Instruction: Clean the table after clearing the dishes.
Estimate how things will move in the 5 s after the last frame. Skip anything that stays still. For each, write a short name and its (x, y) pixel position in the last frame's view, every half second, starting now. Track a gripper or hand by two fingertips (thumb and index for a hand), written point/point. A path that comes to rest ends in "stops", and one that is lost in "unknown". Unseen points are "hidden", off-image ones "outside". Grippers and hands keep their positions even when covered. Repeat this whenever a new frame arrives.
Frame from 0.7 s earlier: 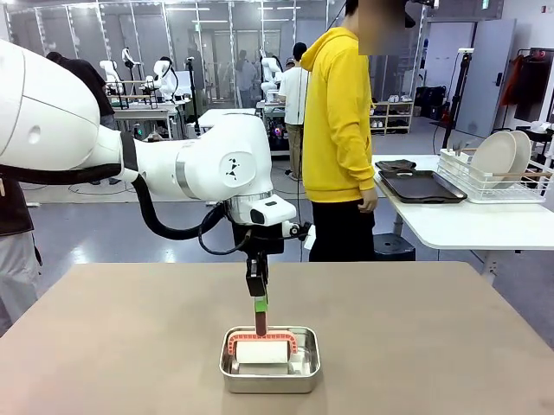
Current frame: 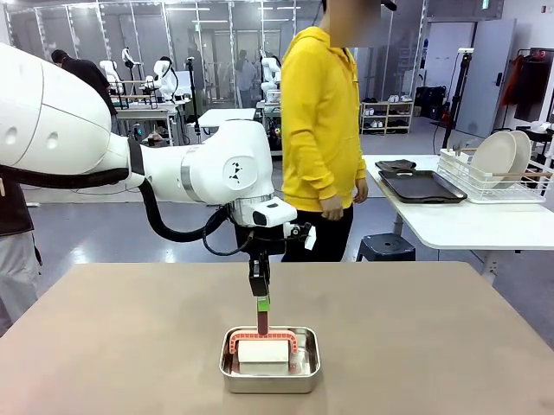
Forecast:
hand on the left: (342, 214)/(337, 220) (294, 225)/(291, 231) (245, 236)/(245, 242) (239, 246)/(240, 252) (239, 253)/(240, 259) (215, 252)/(215, 259) (209, 252)/(208, 260) (215, 254)/(213, 261) (219, 255)/(216, 263) stops
hand on the right: (356, 199)/(357, 203) (340, 219)/(342, 222) (323, 238)/(327, 242) (334, 249)/(338, 254) (342, 256)/(345, 263) (310, 257)/(313, 263) (301, 258)/(305, 264) (308, 258)/(312, 264) stops
robot's left gripper: (265, 310)/(266, 305) (265, 309)/(266, 304) (263, 310)/(265, 300) (261, 301)/(264, 285) (260, 292)/(265, 272) (259, 292)/(264, 271) (259, 292)/(264, 271) (259, 292)/(264, 271) (261, 261)/(262, 246) (221, 212)/(219, 218) (137, 215)/(138, 235)

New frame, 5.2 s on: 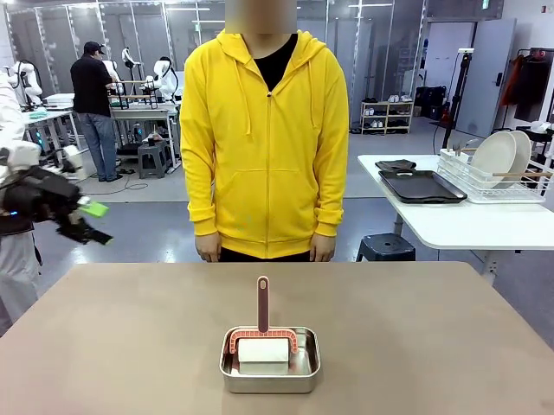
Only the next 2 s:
robot's left gripper: (99, 216)/(106, 241) (33, 226)/(46, 256) outside/(5, 286) (13, 256)/(17, 286) (11, 256)/(16, 286)

